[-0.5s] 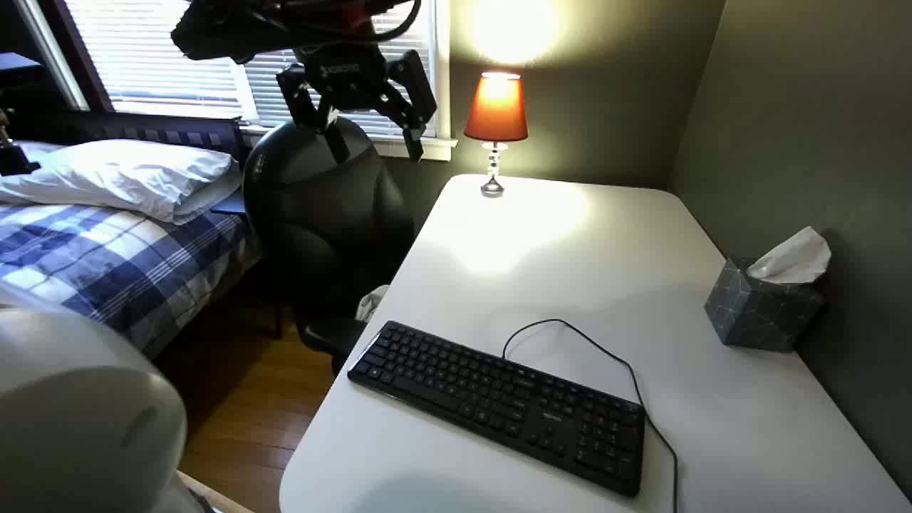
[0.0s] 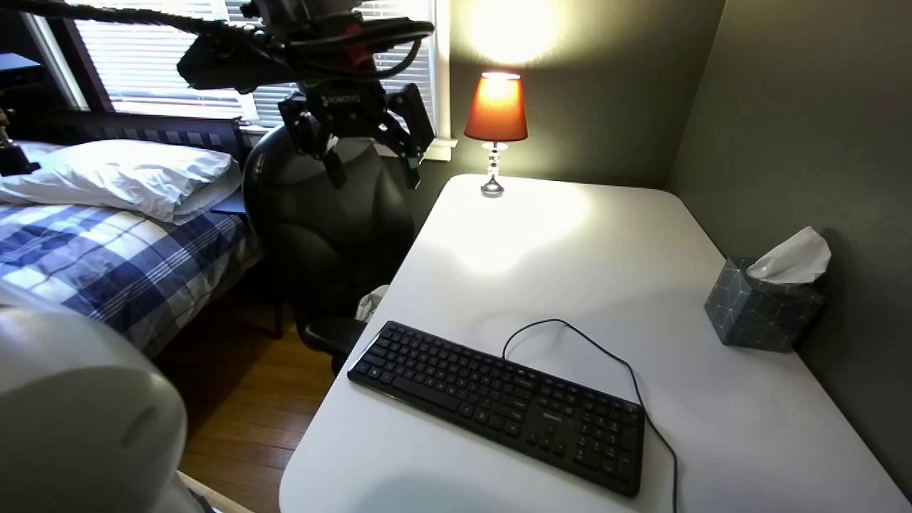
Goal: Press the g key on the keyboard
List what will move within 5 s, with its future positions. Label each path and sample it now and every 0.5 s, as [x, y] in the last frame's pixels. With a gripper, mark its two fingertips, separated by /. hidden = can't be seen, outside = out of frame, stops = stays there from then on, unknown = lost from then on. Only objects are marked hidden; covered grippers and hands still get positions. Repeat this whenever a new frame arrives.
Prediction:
gripper: [416, 185]/[349, 186] [429, 217]/[364, 211] [424, 288]/[362, 273] [424, 320]/[369, 301] [417, 344]/[389, 332] [418, 354]/[418, 353] [425, 365]/[424, 365] stops

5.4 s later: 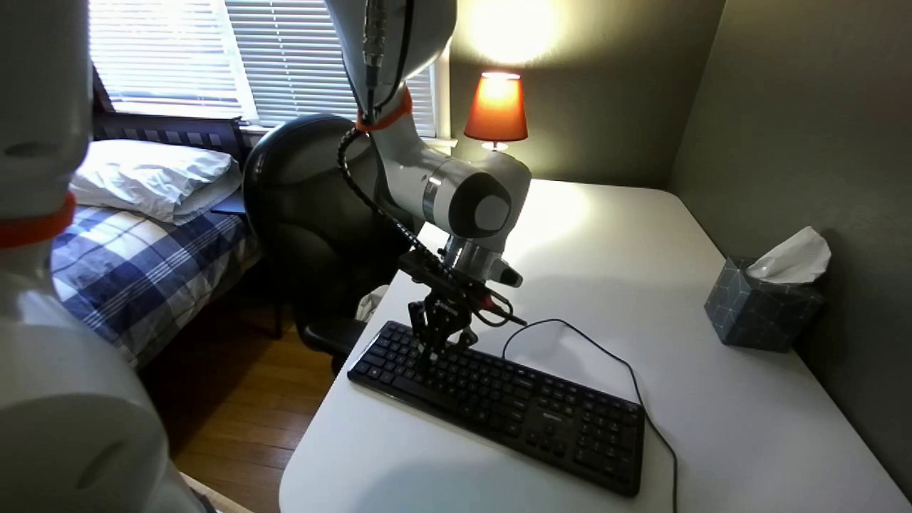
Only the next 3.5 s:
gripper: [424, 369]/[423, 369] [425, 370]/[425, 370] [426, 371]/[426, 371] [426, 372]/[426, 371] [427, 372]/[426, 371] [429, 365]/[429, 365] [434, 355]/[428, 351] [450, 350]/[419, 329]

